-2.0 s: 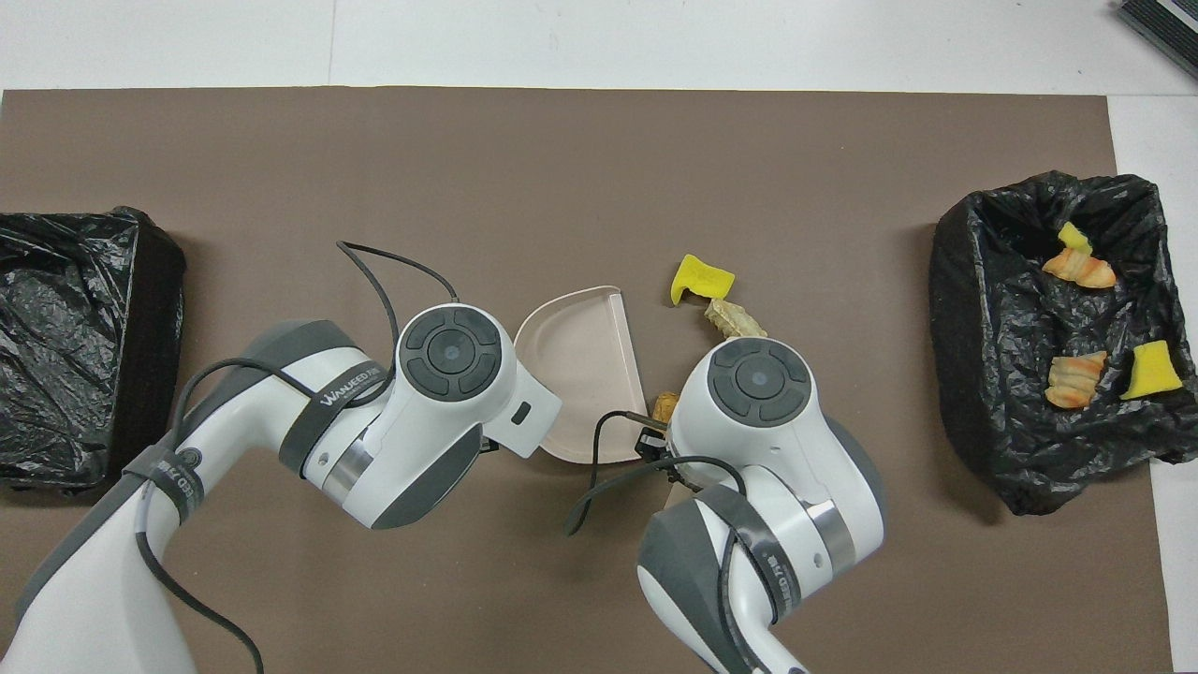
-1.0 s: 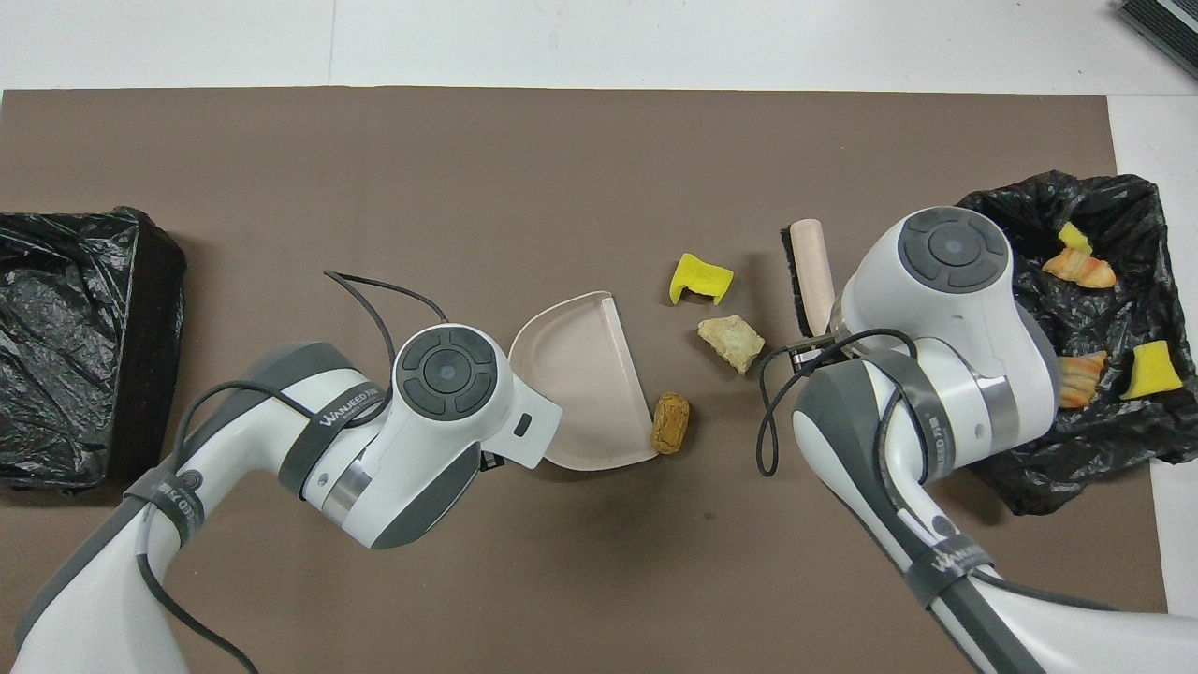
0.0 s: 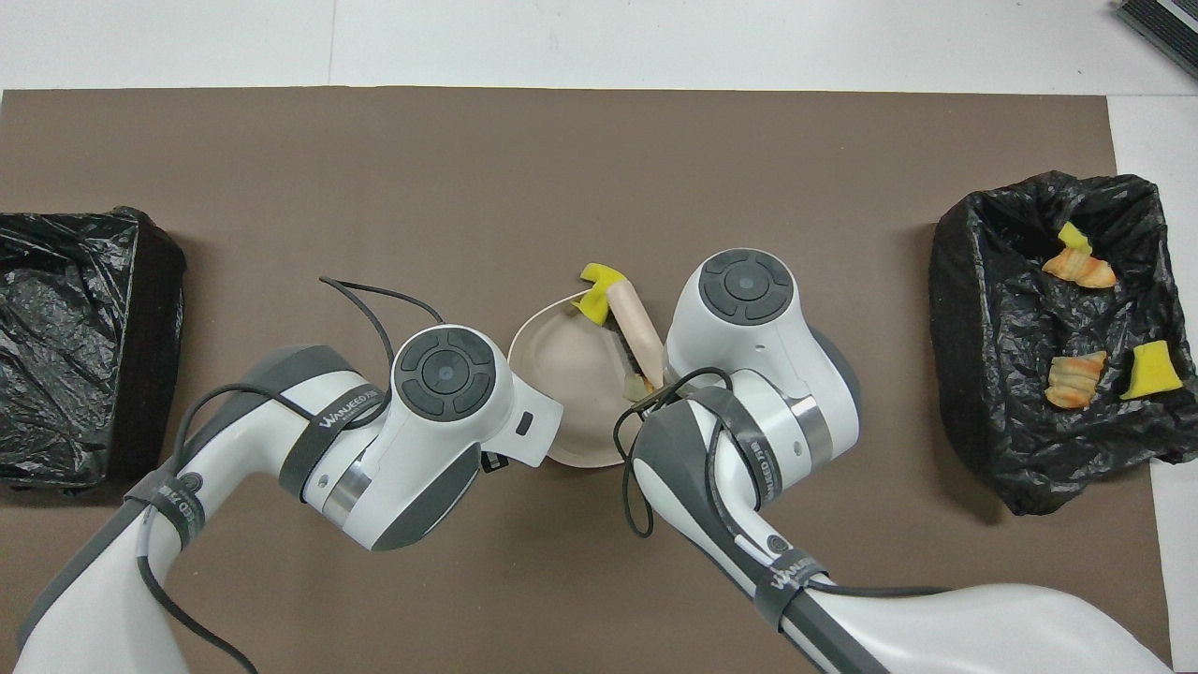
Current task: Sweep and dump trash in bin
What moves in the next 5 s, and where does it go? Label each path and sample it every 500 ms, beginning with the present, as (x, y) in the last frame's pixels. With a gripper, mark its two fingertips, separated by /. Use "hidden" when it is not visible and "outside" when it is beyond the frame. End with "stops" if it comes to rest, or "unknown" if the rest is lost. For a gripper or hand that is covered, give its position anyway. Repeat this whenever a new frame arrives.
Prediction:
beige dustpan: (554, 386) (552, 384) (553, 381) (553, 379) (551, 377) (546, 369) (519, 338) (431, 284) (296, 242) (107, 264) (2, 339)
beige hand brush: (670, 388) (660, 393) (756, 388) (773, 413) (699, 445) (666, 442) (703, 424) (684, 437) (620, 484) (568, 538) (563, 543)
yellow sponge scrap: (599, 292) (558, 303) (559, 305) (559, 304) (557, 302) (546, 296) (513, 261) (422, 201) (262, 174) (72, 212) hidden
pale bread chunk: (642, 388) hidden (618, 393) (619, 392) (595, 400) (563, 402) (544, 365) (459, 306) (331, 265) (143, 279) (8, 364)
brown nugget: hidden hidden (715, 369) (702, 370) (640, 374) (579, 371) (555, 332) (465, 267) (328, 220) (139, 234) (10, 322)
robot's left gripper: (486, 427)/(478, 405) (484, 425)/(476, 403) (484, 424)/(476, 402) (486, 422)/(477, 401) (486, 422)/(477, 401) (484, 420)/(473, 400) (478, 409)/(463, 391) (387, 349)/(365, 335) (247, 337)/(220, 329) (59, 354)/(30, 347) outside
robot's right gripper: (685, 408)/(670, 417) (680, 423)/(663, 432) (775, 408)/(757, 414) (819, 449)/(801, 454) (710, 472)/(692, 477) (671, 474)/(653, 480) (734, 452)/(715, 460) (725, 459)/(705, 466) (652, 531)/(631, 535) (583, 581)/(563, 582) (591, 579)/(552, 582)

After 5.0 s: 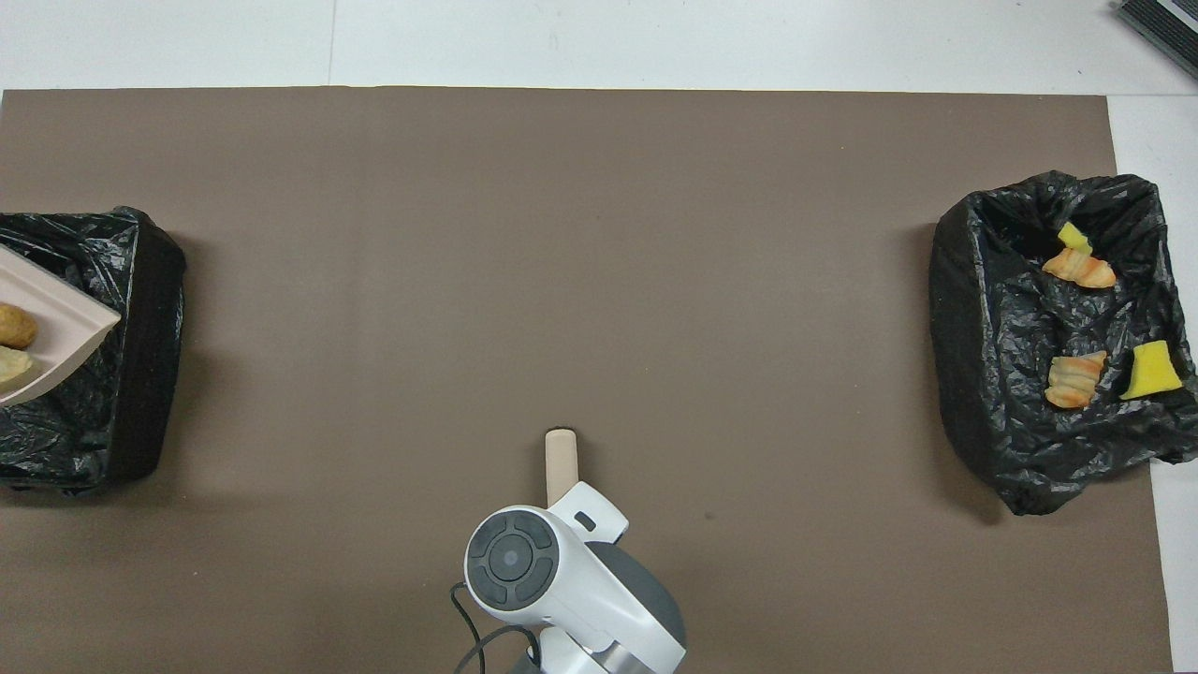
beige dustpan: (0, 341) (4, 396) (8, 429) hidden hidden (53, 314) (207, 266) (416, 252) (555, 283) (589, 323) (595, 337)
pale bread chunk: (6, 365) hidden (71, 403) (47, 418) (45, 419) (45, 419) (45, 419) hidden (45, 419) stops
brown nugget: (8, 324) (6, 373) (88, 354) (90, 352) (90, 352) hidden (90, 352) hidden (90, 352) stops
robot's left gripper: outside outside outside outside outside outside (134, 357)/(105, 343) (430, 338)/(401, 335) (585, 357)/(561, 360) (604, 396)/(581, 397) (609, 391)/(571, 393)
robot's right gripper: (591, 579)/(551, 582) (613, 552)/(535, 557) (725, 480)/(634, 491) (873, 380)/(775, 390) (1018, 325)/(915, 337) (1158, 309)/(1048, 306) (1166, 323)/(1056, 319) (1157, 356)/(1047, 353) stops

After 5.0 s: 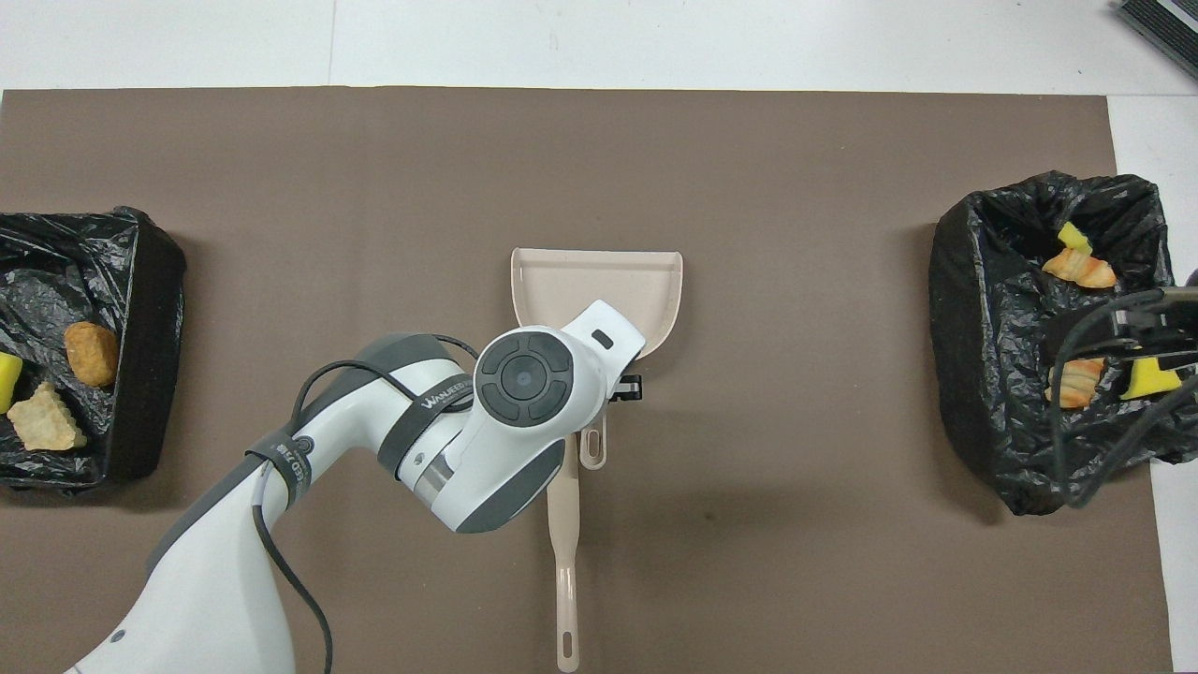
robot's left gripper: (609, 390)/(570, 392) (544, 299)/(475, 315) (381, 265)/(299, 280) (242, 275)/(146, 289) (157, 305)/(41, 319) (145, 342)/(28, 353) (140, 341)/(23, 354) (136, 341)/(19, 354) (137, 341)/(20, 354) (122, 348)/(4, 352) (105, 349)/outside

